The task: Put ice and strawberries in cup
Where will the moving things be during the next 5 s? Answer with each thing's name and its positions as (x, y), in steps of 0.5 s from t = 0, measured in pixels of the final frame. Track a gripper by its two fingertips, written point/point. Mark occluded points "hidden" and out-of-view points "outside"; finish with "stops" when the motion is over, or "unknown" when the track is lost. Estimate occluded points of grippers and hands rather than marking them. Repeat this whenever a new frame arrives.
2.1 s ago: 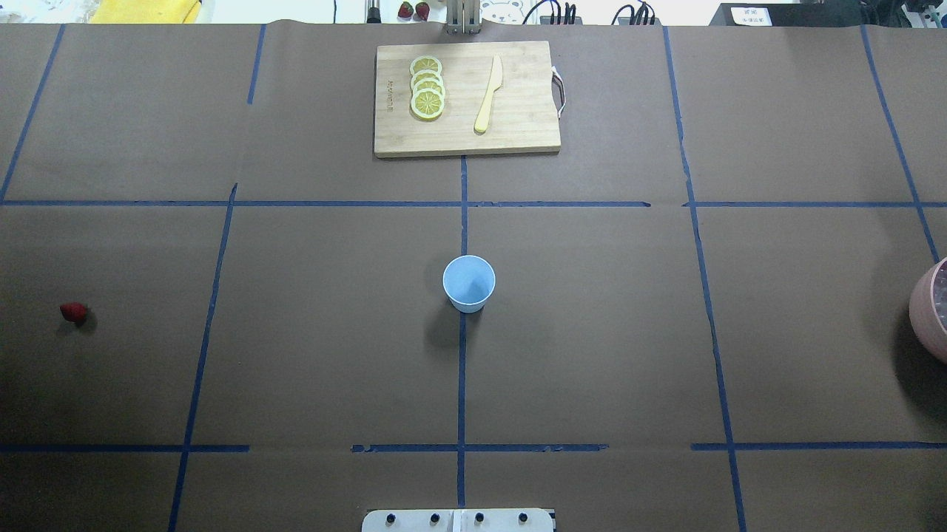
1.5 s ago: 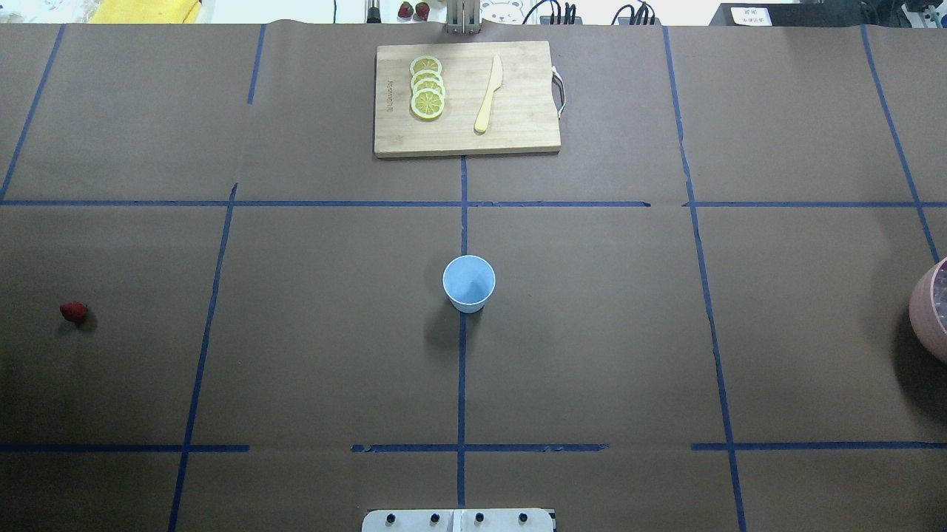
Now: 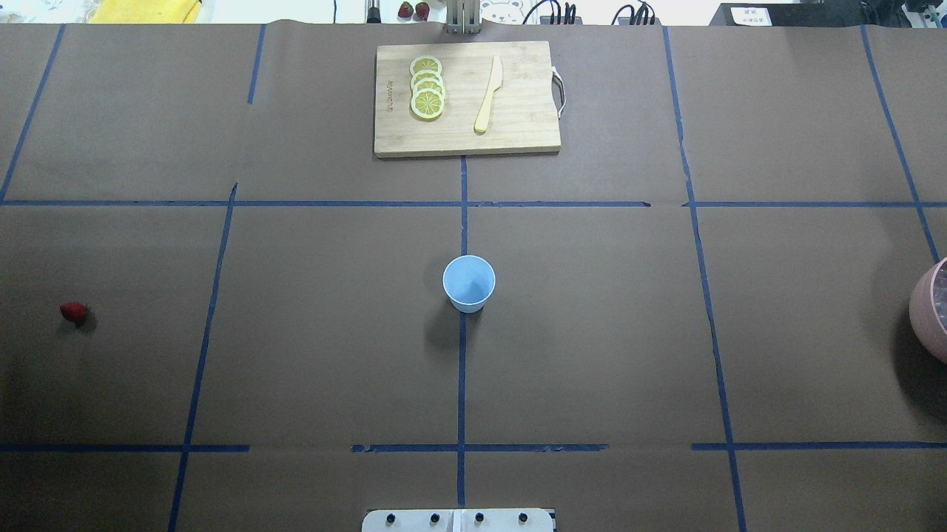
clear ice cube: hidden hidden hidden hidden (621, 231) (542, 259) (484, 277) (466, 282) (466, 287) (466, 292) (465, 295)
robot's right gripper: outside outside outside (790, 172)/(805, 171) (632, 220)/(647, 220) (530, 259)/(545, 259) (464, 276)/(478, 276) (460, 277)/(475, 277) (459, 281)/(476, 281) (436, 282)/(495, 283) (453, 258)/(515, 260)

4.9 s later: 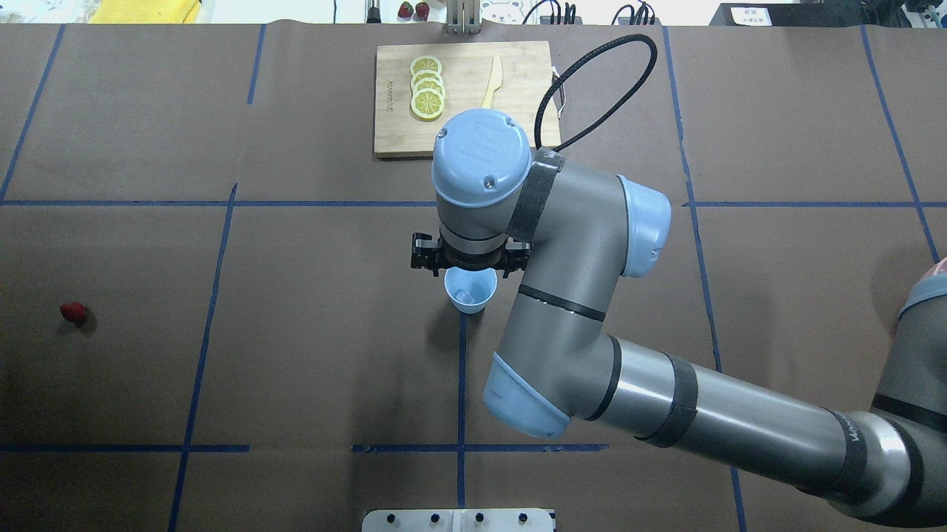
robot's right gripper: (441, 269)/(503, 270) (531, 225)/(596, 224) (672, 209)/(741, 194) (819, 211)/(884, 188) outside outside outside outside outside outside outside

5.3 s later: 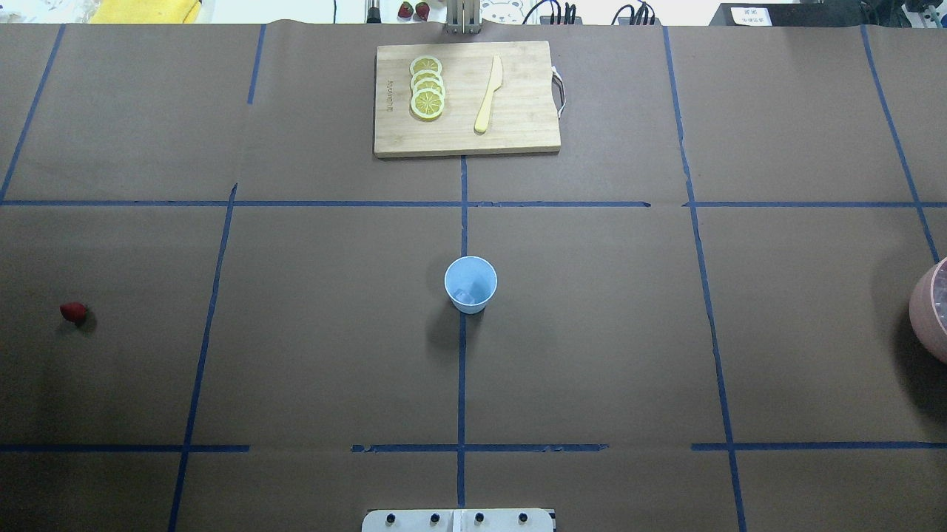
clear ice cube: hidden hidden hidden hidden hidden hidden hidden hidden hidden (714, 186) (563, 216)
robot's right gripper: outside outside outside outside outside outside outside outside (902, 179)/(915, 173) (698, 179)/(712, 176) (551, 210)/(566, 209)

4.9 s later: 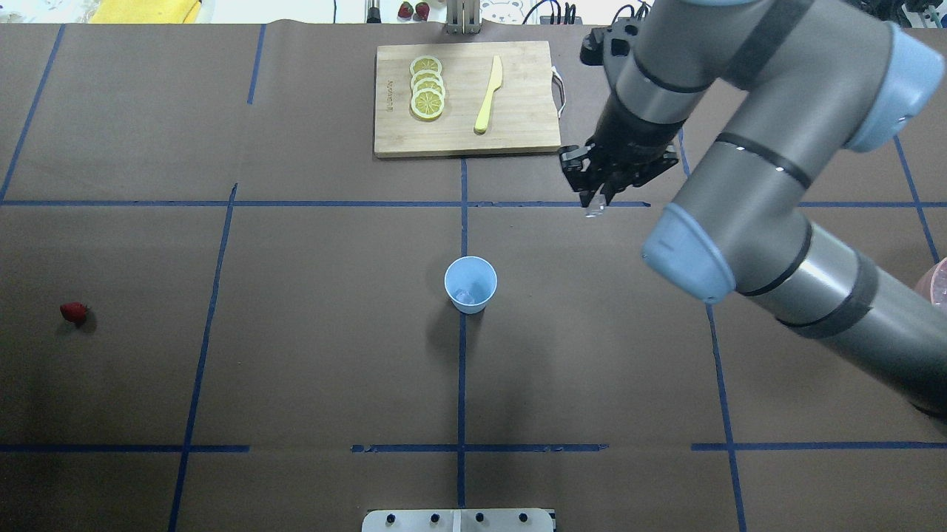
clear ice cube: (595, 207) (499, 238) (472, 257) (467, 269) (464, 279) (461, 288) stops
robot's right gripper: (586, 201)/(601, 200) (481, 233)/(495, 233) (462, 259)/(476, 258) (462, 266)/(476, 265) (449, 265)/(485, 263) (449, 260)/(492, 258) (490, 230)/(552, 229) (616, 211)/(683, 202) (755, 218)/(819, 199) (906, 227)/outside outside

